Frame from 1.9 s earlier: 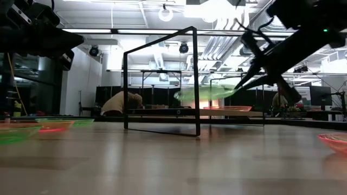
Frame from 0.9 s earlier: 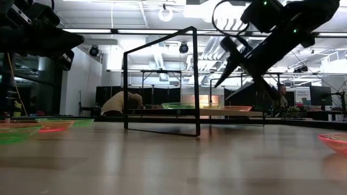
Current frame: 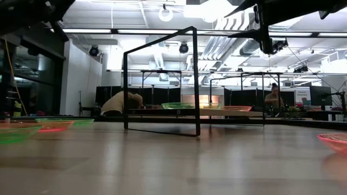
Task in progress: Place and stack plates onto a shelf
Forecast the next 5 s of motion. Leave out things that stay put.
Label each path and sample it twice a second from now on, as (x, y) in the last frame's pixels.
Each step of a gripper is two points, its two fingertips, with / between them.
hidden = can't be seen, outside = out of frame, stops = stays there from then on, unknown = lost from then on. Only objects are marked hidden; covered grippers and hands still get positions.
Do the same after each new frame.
red translucent plate: (41, 126) (41, 126) (41, 126) (41, 126) (41, 126) (47, 119) (53, 112) (60, 105) (76, 92) (100, 81) (134, 64)
green translucent plate: (9, 133) (9, 133) (9, 133) (9, 133) (9, 133) (6, 133) (4, 133) stops
robot's left gripper: outside (91, 54)/(93, 50) (77, 94)/(72, 89) (77, 111)/(67, 109) (69, 126)/(59, 124) (61, 124)/(60, 124) (62, 112)/(62, 112) (71, 95)/(71, 95) (72, 82)/(72, 82) (70, 81)/(70, 81) (118, 53)/(118, 53)
robot's right gripper: (224, 19)/(228, 35) (224, 21)/(228, 38) (225, 25)/(230, 41) (226, 28)/(231, 44) (227, 29)/(232, 45) (227, 30)/(232, 46) (228, 33)/(233, 49) (230, 39)/(236, 54) (230, 40)/(237, 55) (230, 42)/(237, 56) (226, 25)/(231, 41)

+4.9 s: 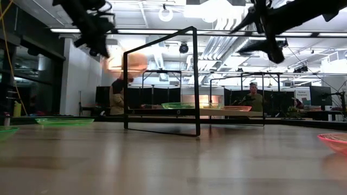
red translucent plate: (125, 66) (174, 59) (215, 62) (223, 80) (228, 88) (229, 90) (228, 91) (228, 104) (228, 108) stops
robot's left gripper: (109, 57)/(109, 57) (159, 59)/(159, 59) (192, 73)/(192, 73) (207, 81)/(207, 81) (204, 87)/(204, 87) (206, 87)/(206, 87) (205, 87)/(206, 87) (203, 87)/(208, 85) (198, 67)/(202, 63) (168, 34)/(170, 28) (95, 81)/(97, 81)
robot's right gripper: (229, 36)/(235, 52) outside/(232, 14) outside/(233, 16) (232, 3)/(234, 19) (232, 4)/(234, 19) (232, 4)/(234, 20) (232, 4)/(234, 20) (232, 4)/(234, 20) (232, 5)/(234, 21) stops

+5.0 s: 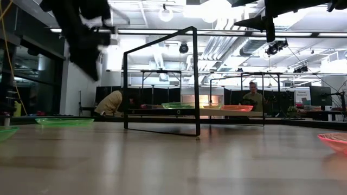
green translucent plate: (65, 122) (65, 122) (65, 122) (68, 120) (72, 117) (89, 101) (151, 57) (186, 76) (205, 72) (200, 71) (197, 80)
robot's left gripper: (95, 81)/(97, 81) (75, 110)/(78, 112) (75, 115)/(77, 118) (70, 122)/(72, 126) (71, 126)/(71, 126) (94, 92)/(94, 92) (143, 47)/(143, 47) (163, 72)/(163, 72) (181, 72)/(181, 72) (175, 70)/(175, 70) (170, 82)/(170, 82)
robot's right gripper: (232, 8)/(234, 23) (232, 8)/(234, 23) (232, 9)/(235, 24) (232, 10)/(235, 25) (232, 12)/(235, 27) (232, 14)/(236, 29) (232, 14)/(236, 29) (232, 14)/(236, 29) (232, 15)/(236, 29) (233, 19)/(237, 33) (234, 21)/(239, 35)

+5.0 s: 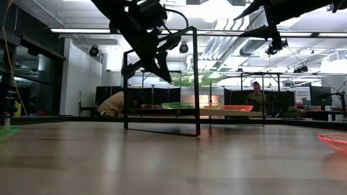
green translucent plate: (197, 80) (190, 94) (189, 93) (190, 94) (190, 95) (191, 96) (190, 100) (189, 103) stops
black metal-framed shelf: (193, 97) (186, 96) stops
robot's left gripper: (170, 82)/(170, 82) (162, 91)/(162, 91) (162, 91)/(162, 91) (163, 90)/(163, 90) (162, 90)/(162, 90) (162, 90)/(161, 90) (166, 88)/(158, 91) (167, 88)/(158, 93) (170, 44)/(166, 47) (154, 5)/outside (145, 11)/(144, 1)
robot's right gripper: (234, 21)/(239, 35) (234, 22)/(239, 36) (234, 22)/(239, 36) (234, 25)/(240, 39) (234, 26)/(240, 39) (234, 26)/(240, 39) (235, 27)/(240, 41) (235, 27)/(240, 41) (232, 28)/(238, 42) (229, 27)/(233, 43) (248, 26)/(251, 47)

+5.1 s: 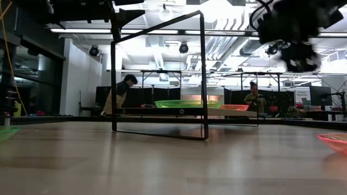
red translucent plate: (343, 143) (343, 143) (342, 143) (339, 140) (318, 122) (314, 79) (316, 58) (312, 60) stops
robot's left gripper: (145, 11)/(144, 1) (145, 12)/(144, 2) (145, 13)/(144, 3) (145, 14)/(144, 4) (145, 14)/(144, 4) (145, 14)/(144, 4) stops
robot's right gripper: (269, 32)/(274, 56) outside outside outside (344, 128)/(344, 128) (326, 62)/(326, 62) (331, 53)/(331, 53) (321, 57)/(321, 57) (320, 57)/(320, 57) stops

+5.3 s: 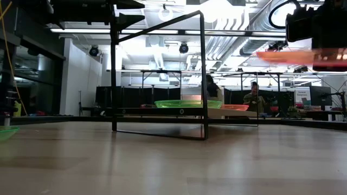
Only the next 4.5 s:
red translucent plate: (312, 58) (263, 65) (231, 83) (228, 93) (227, 97) (227, 97) (229, 99) (223, 107) stops
robot's left gripper: (145, 16)/(145, 7) (144, 17)/(145, 8) (144, 17)/(145, 8) (144, 14)/(144, 5) (144, 13)/(144, 5) (144, 14)/(144, 5) (144, 14)/(144, 5) (144, 14)/(144, 5) (143, 14)/(144, 6) (143, 7)/outside
robot's right gripper: (324, 55)/(324, 55) (283, 46)/(283, 46) (256, 73)/(256, 73) (249, 88)/(249, 88) (249, 88)/(249, 88) (250, 89)/(250, 89) (251, 89)/(253, 90) (244, 81)/(256, 89) (245, 72)/(253, 78) (246, 79)/(246, 79)

